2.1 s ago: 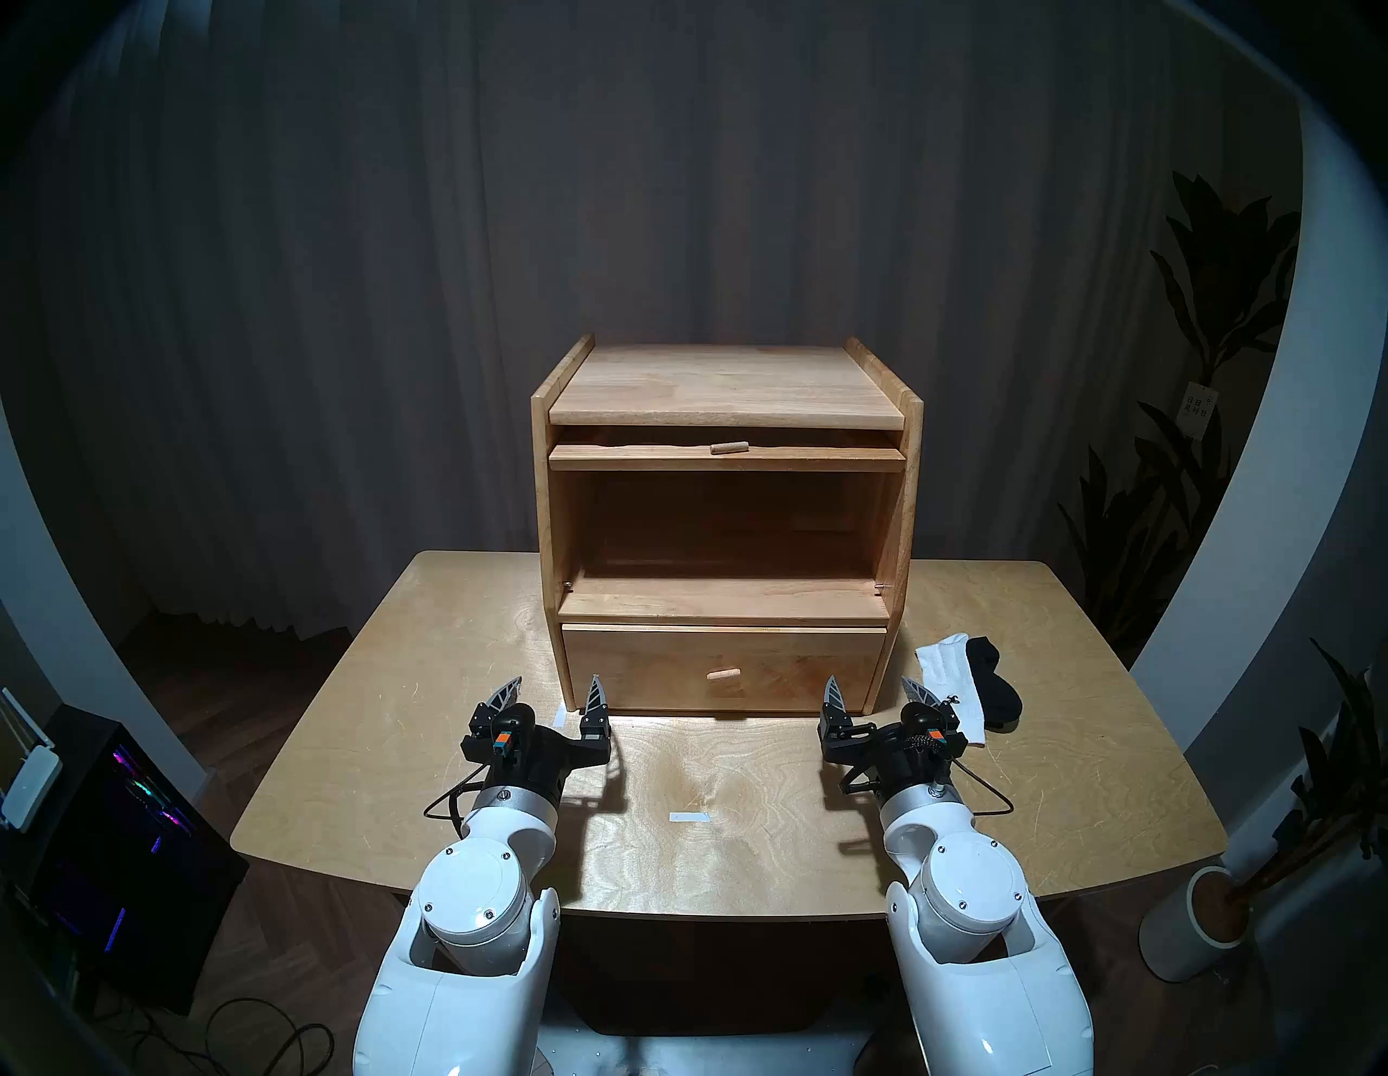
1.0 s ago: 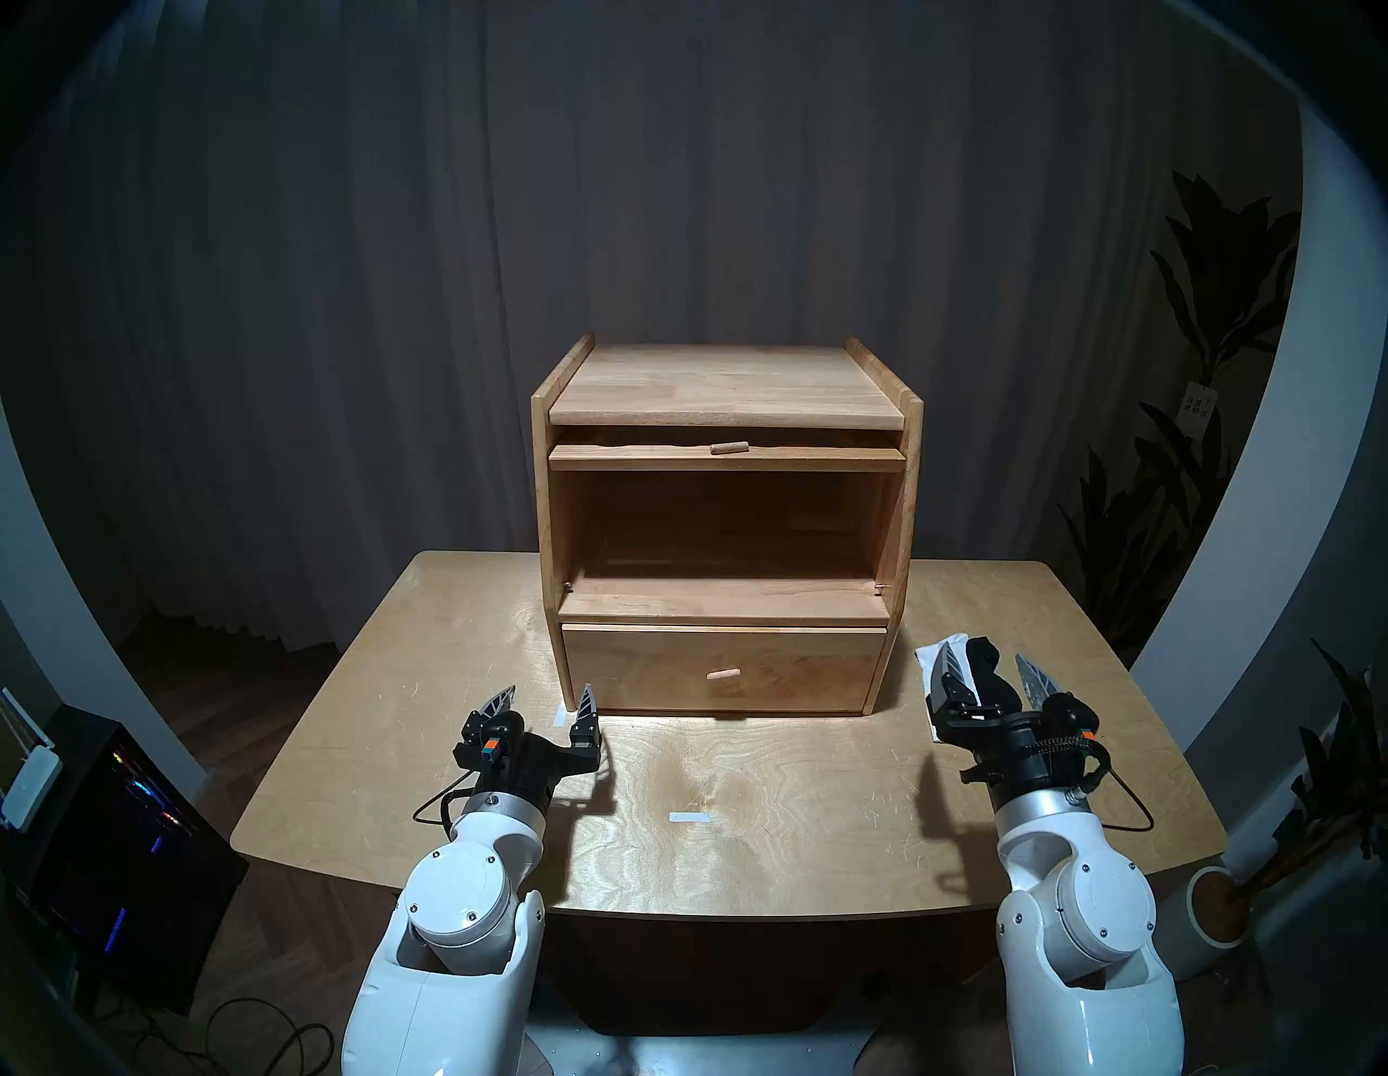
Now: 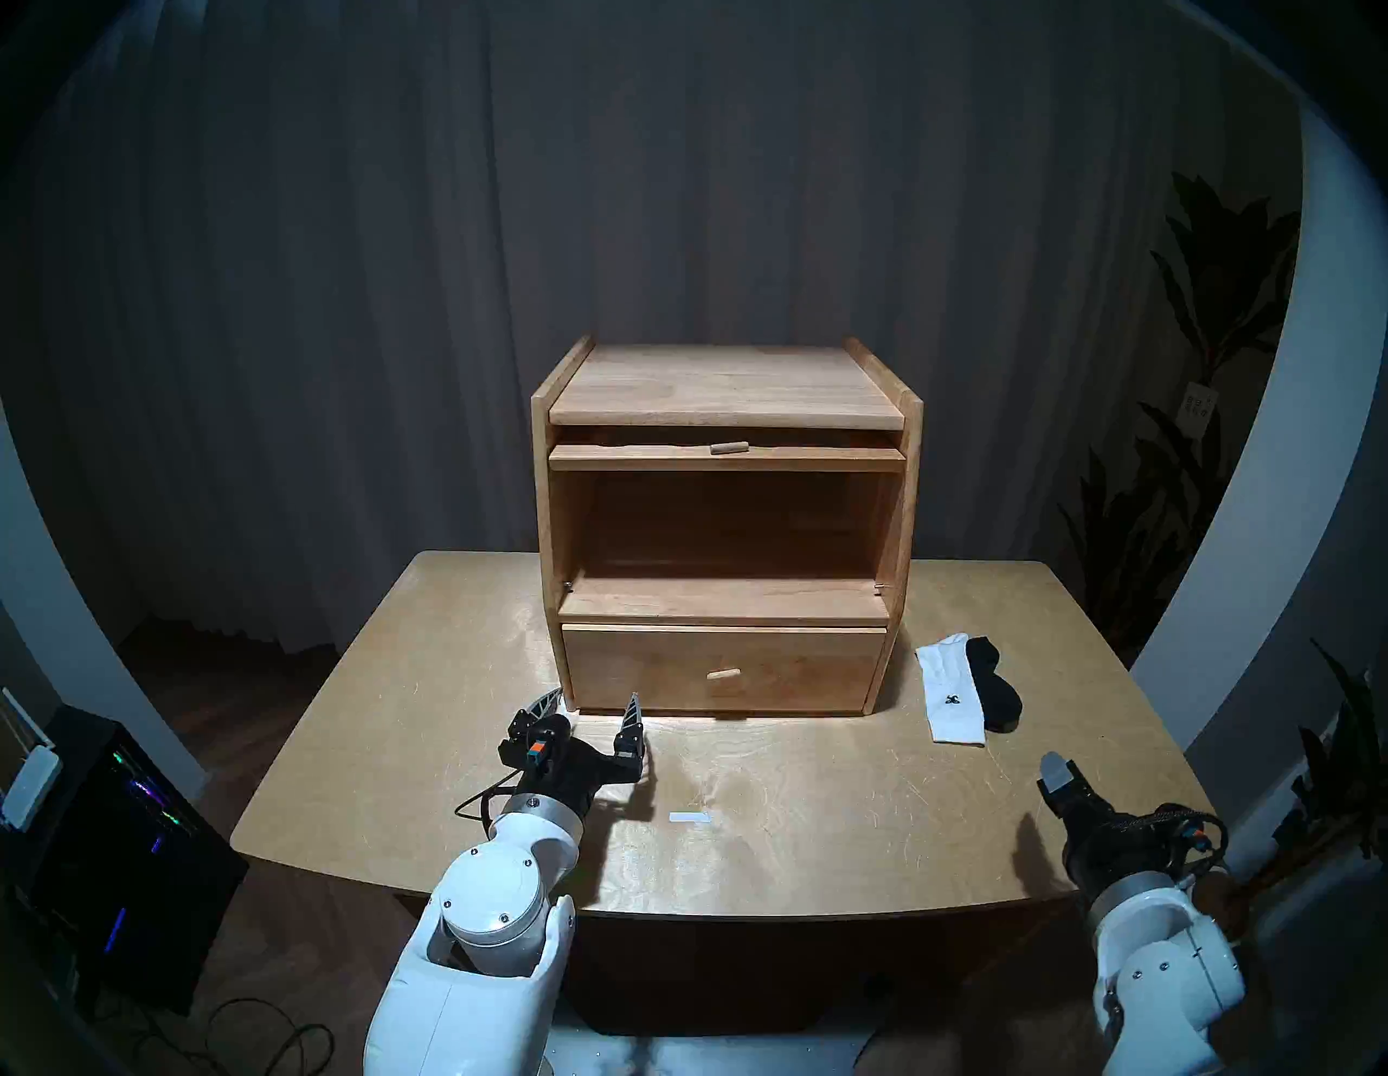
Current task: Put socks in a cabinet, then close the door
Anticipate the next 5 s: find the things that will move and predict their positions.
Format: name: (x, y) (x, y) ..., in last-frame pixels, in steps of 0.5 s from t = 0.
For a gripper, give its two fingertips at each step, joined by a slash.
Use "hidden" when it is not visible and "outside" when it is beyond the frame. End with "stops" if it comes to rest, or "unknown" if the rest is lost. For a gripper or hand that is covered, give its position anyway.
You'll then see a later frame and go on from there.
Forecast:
white sock: (950, 688) (950, 688) (950, 688) (950, 688) (944, 680) (937, 671) (935, 668) (935, 668) (934, 667) (931, 661) (922, 660)
black sock: (991, 683) (991, 683) (991, 683) (991, 683) (983, 672) (973, 660) (969, 657) (969, 657) (968, 656) (960, 650) (950, 647)
robot's left gripper: (567, 691)/(631, 699) (571, 688)/(635, 697) (553, 687)/(618, 693) (553, 686)/(620, 693) (553, 685)/(619, 691) (526, 665)/(593, 667) (501, 661)/(568, 661) (499, 660)/(567, 662) (495, 672)/(564, 674) (499, 664)/(569, 666) (485, 654)/(555, 655)
robot's right gripper: (1083, 805)/(1046, 757) (1090, 747)/(1043, 709) (1037, 753)/(993, 722) (1005, 751)/(969, 721) (995, 717)/(964, 686) (979, 702)/(944, 676) (985, 709)/(952, 678) (996, 729)/(961, 692) (982, 713)/(946, 678) (971, 695)/(938, 660) (949, 682)/(948, 681)

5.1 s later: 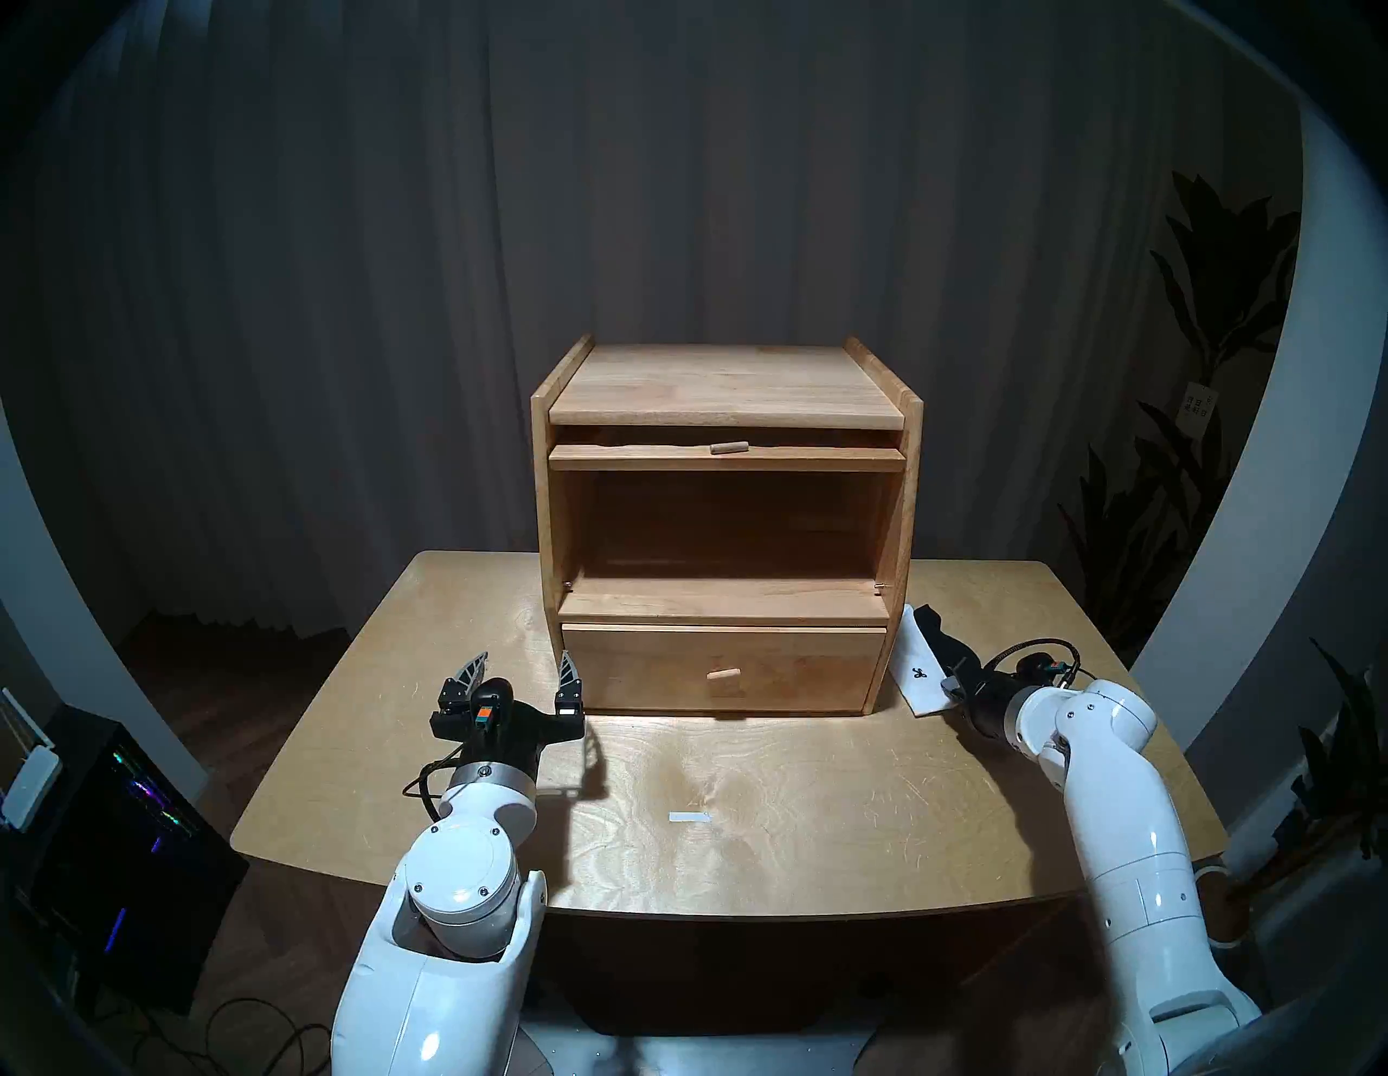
white sock: (920, 659) (980, 631) (962, 565) (943, 499) (841, 521) (747, 540) (738, 527) (733, 575) (735, 555) (724, 581) (724, 587)
black sock: (948, 646) (1006, 618) (993, 540) (980, 462) (886, 473) (796, 484) (778, 473) (767, 521) (761, 490) (753, 536) (749, 539)
robot's left gripper: (491, 655)/(561, 657) (507, 660)/(576, 663) (509, 662)/(578, 664) (493, 669)/(563, 670) (503, 671)/(574, 672) (471, 685)/(543, 682) (449, 691)/(522, 686) (443, 692)/(516, 686) (457, 685)/(528, 680) (445, 688)/(518, 684) (445, 689)/(518, 686)
robot's right gripper: (943, 684)/(942, 683) (1001, 589)/(1000, 588) (996, 490)/(995, 489) (982, 426)/(981, 425) (883, 442)/(882, 441) (790, 445)/(788, 445) (747, 451)/(745, 451) (758, 502)/(756, 503) (746, 441)/(743, 442) (736, 494)/(734, 494) (740, 510)/(738, 510)

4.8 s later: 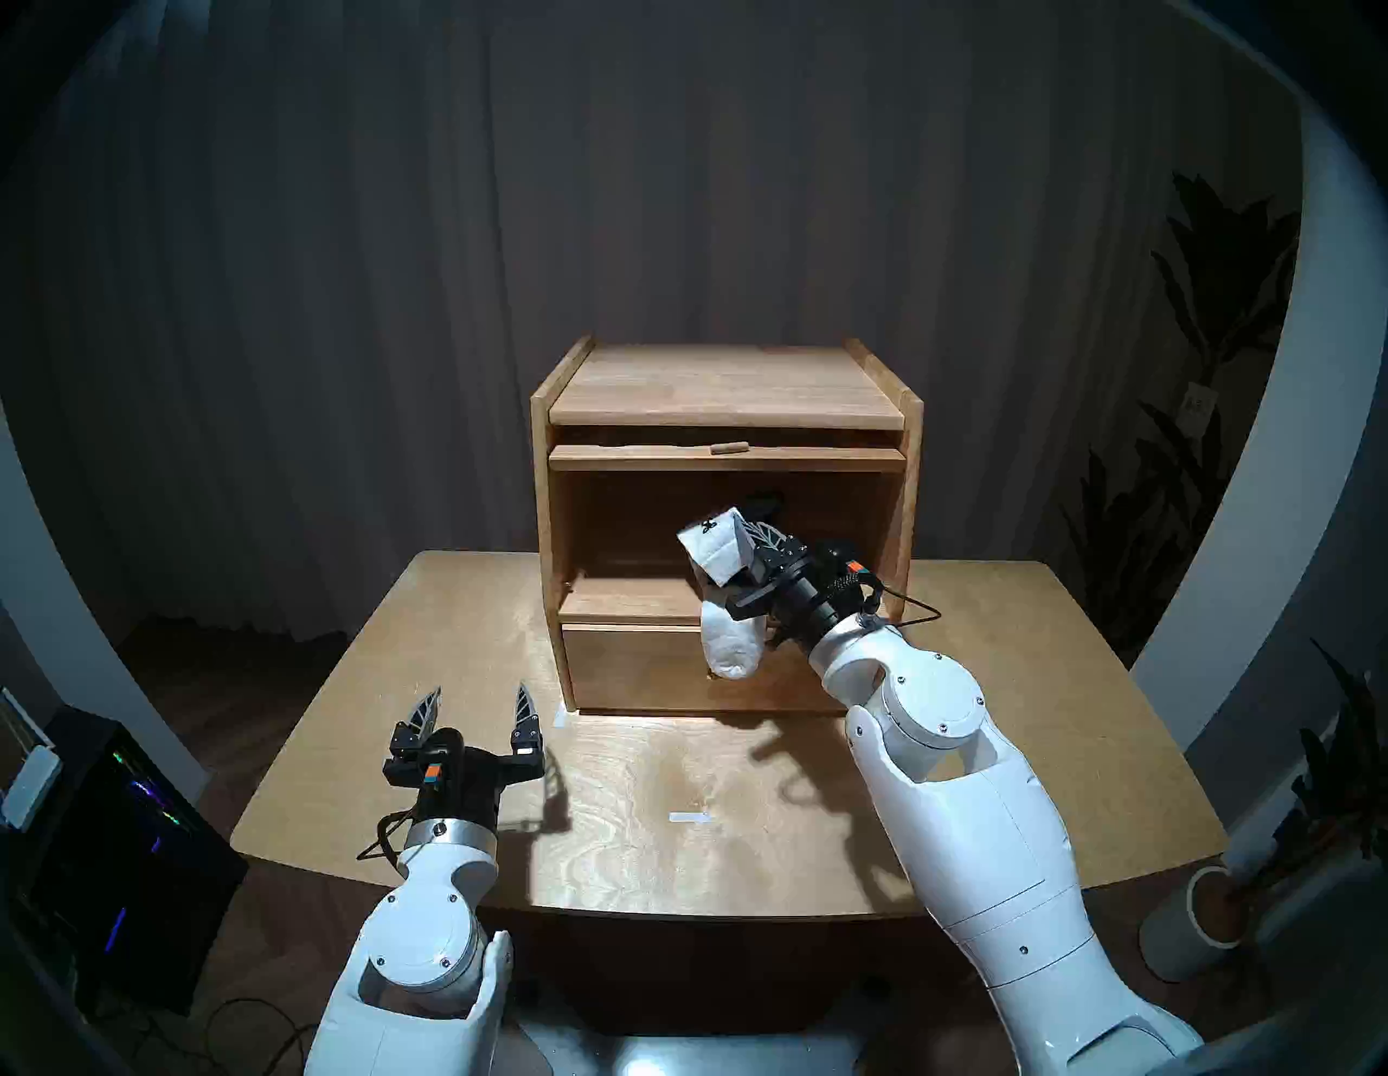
white sock: (724, 588) (722, 586) (707, 575) (710, 567) (712, 559) (714, 547) (714, 533) (714, 519) stops
black sock: (753, 547) (744, 527) (737, 512) (741, 509) (745, 507) (748, 504) stops
robot's right gripper: (738, 518)/(736, 519) (723, 494)/(721, 494) (714, 471)/(712, 471) (734, 471)/(732, 471) (727, 490)/(725, 491) (731, 438)/(729, 439) (726, 473)/(725, 474) (764, 467)/(707, 489) (765, 463)/(706, 492) (713, 539)/(658, 582) (732, 472)/(670, 523)

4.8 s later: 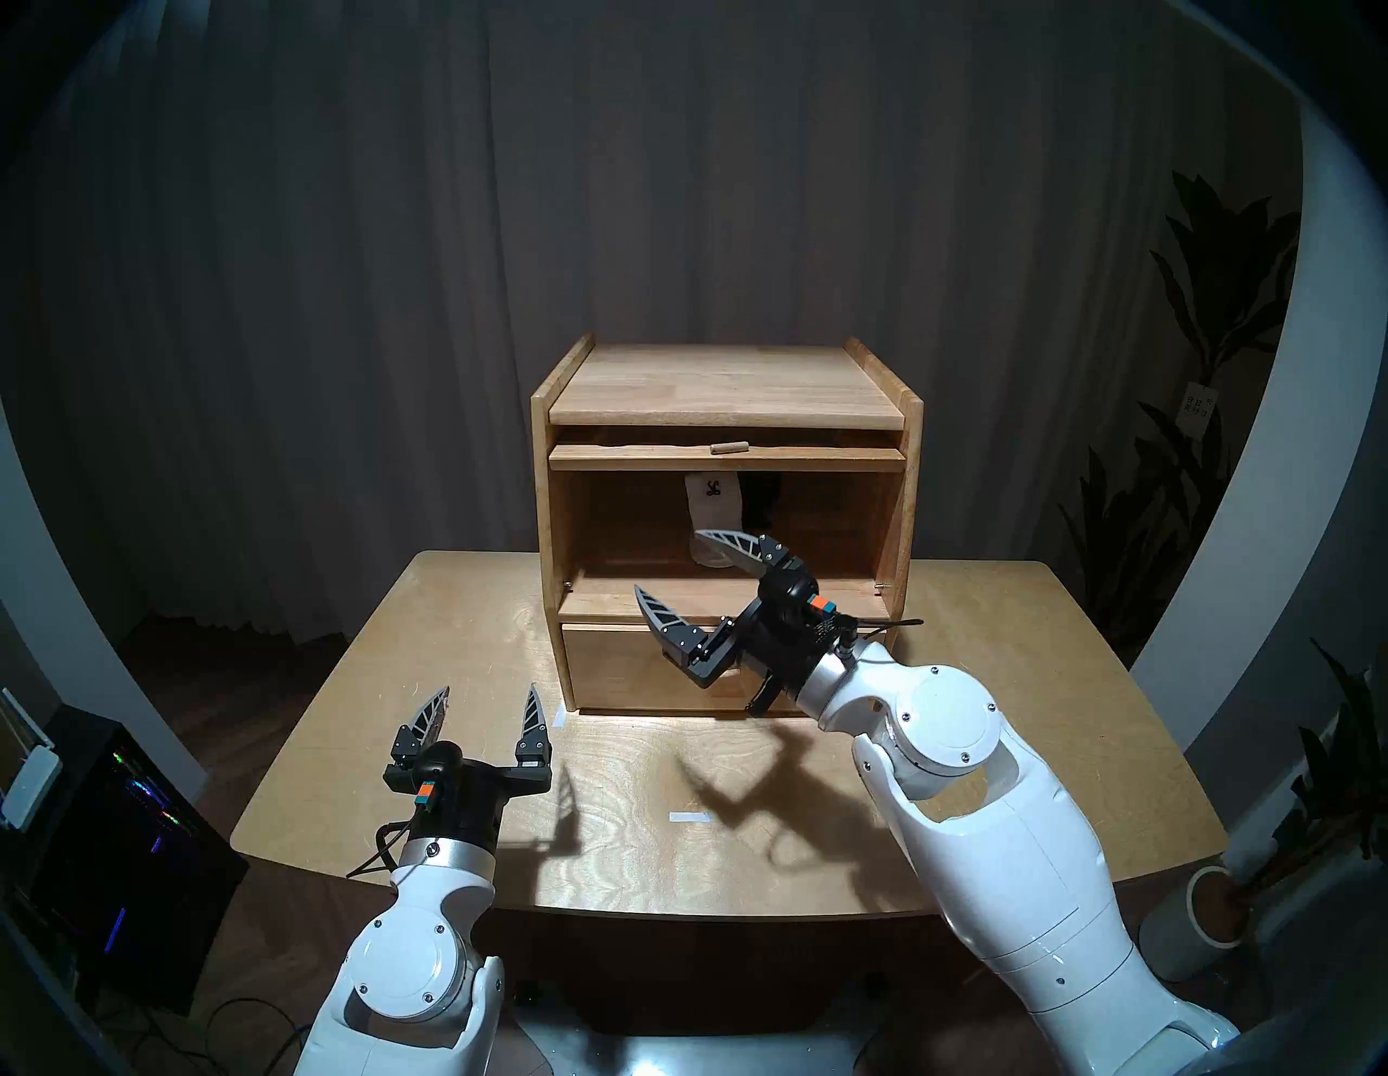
robot's left gripper: (454, 690)/(529, 690) (449, 694)/(524, 693) (446, 683)/(521, 683) (438, 651)/(513, 653) (466, 615)/(542, 625) (538, 610)/(600, 656) (516, 555)/(542, 612) (600, 503)/(593, 566) (595, 454)/(605, 526) (583, 447)/(598, 515) (619, 426)/(625, 494)
robot's right gripper: (694, 537)/(637, 588) (845, 355)/(768, 402) (1044, 388)/(967, 403) (1180, 522)/(1113, 510) (1065, 574)/(1004, 567) (1058, 561)/(997, 557) stops

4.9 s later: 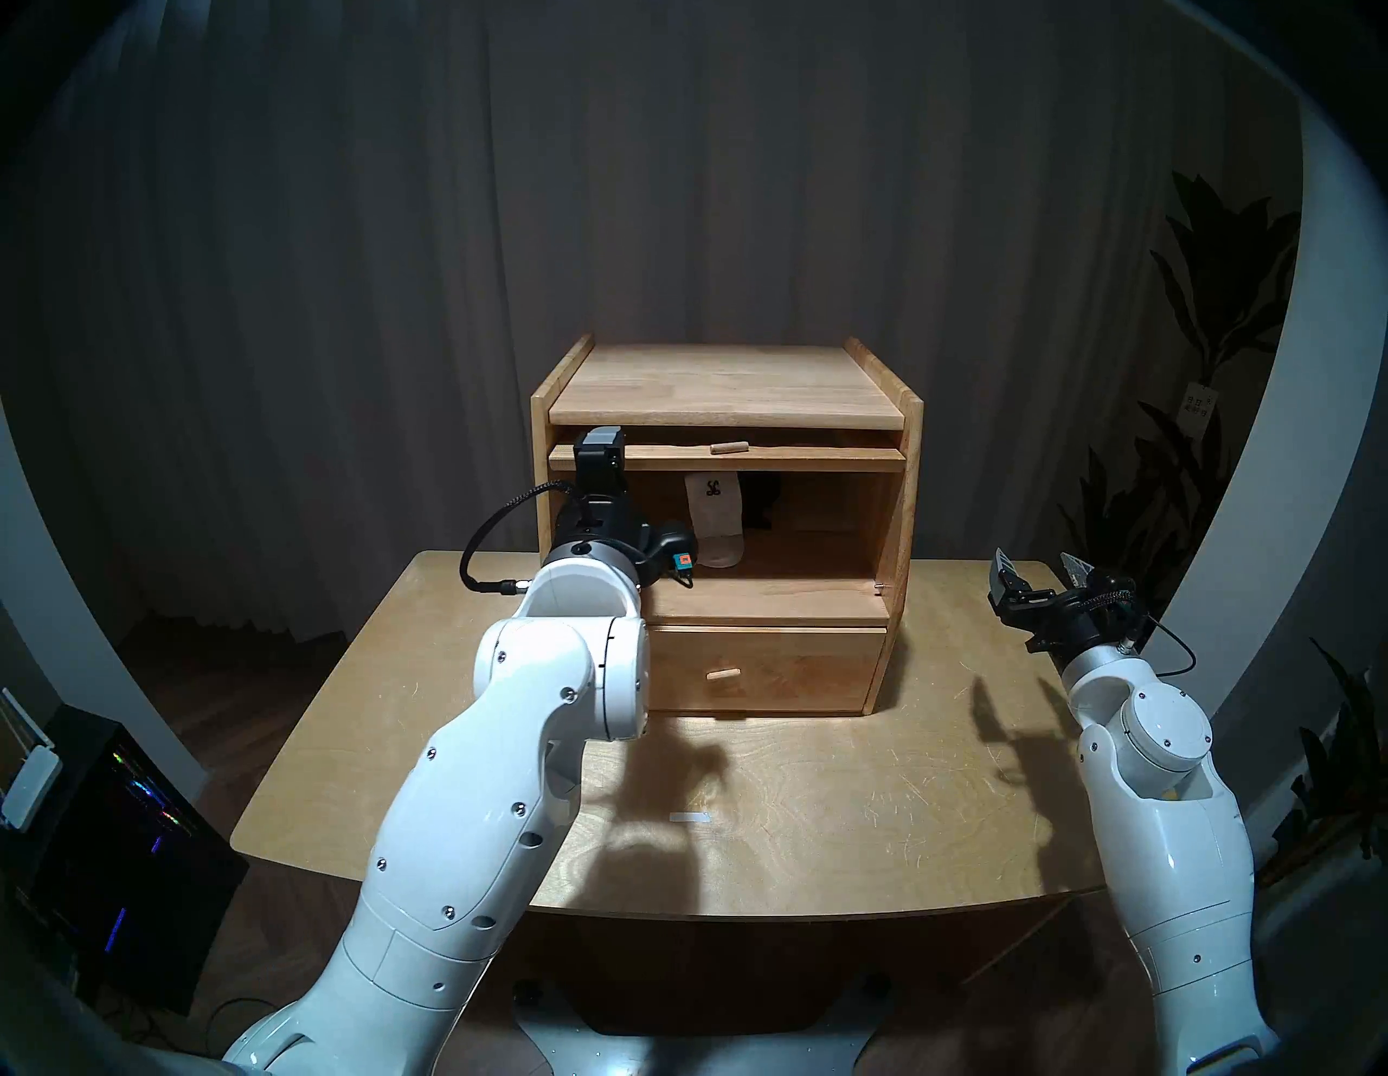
robot's left gripper: (613, 432)/(621, 500) (633, 427)/(630, 496) (610, 424)/(609, 497) (667, 434)/(668, 506) (654, 430)/(651, 497) (676, 449)/(674, 513) (674, 440)/(669, 502) (670, 435)/(670, 444) (658, 446)/(658, 453) (664, 450)/(664, 455) (675, 467)/(675, 472)

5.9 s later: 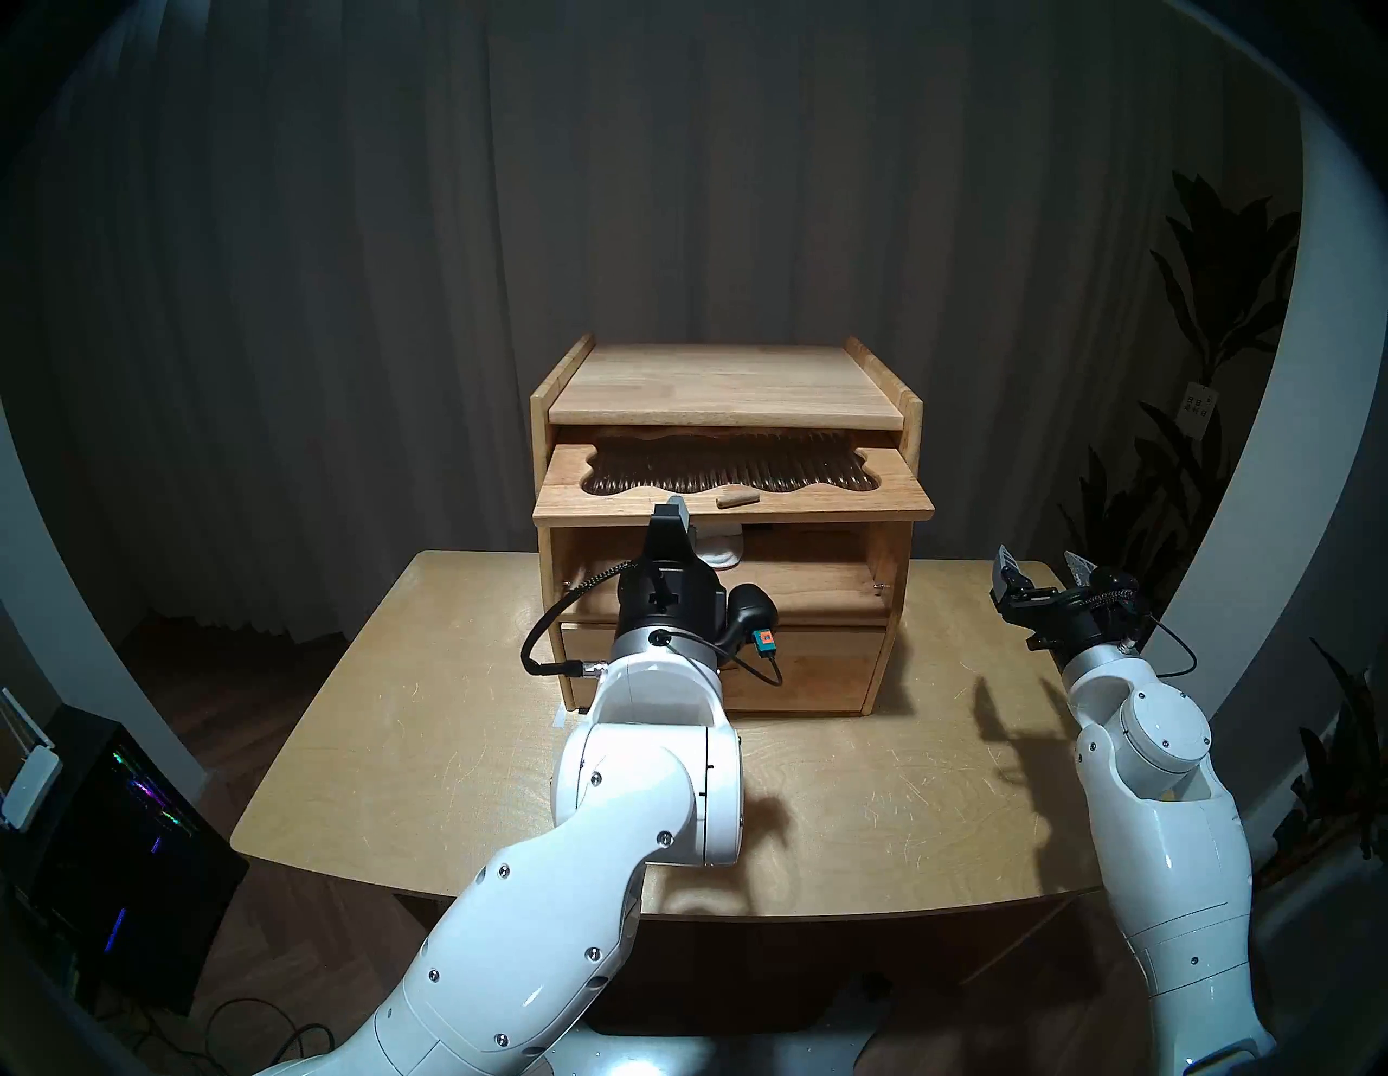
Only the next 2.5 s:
wooden cabinet door with ribbed window: (729, 469) (733, 482) (731, 495) (724, 519) stops
robot's left gripper: (676, 505)/(676, 507) (679, 526)/(679, 528) (671, 543)/(671, 545) (737, 556)/(738, 559) (626, 452)/(628, 456) (418, 365)/(489, 435)

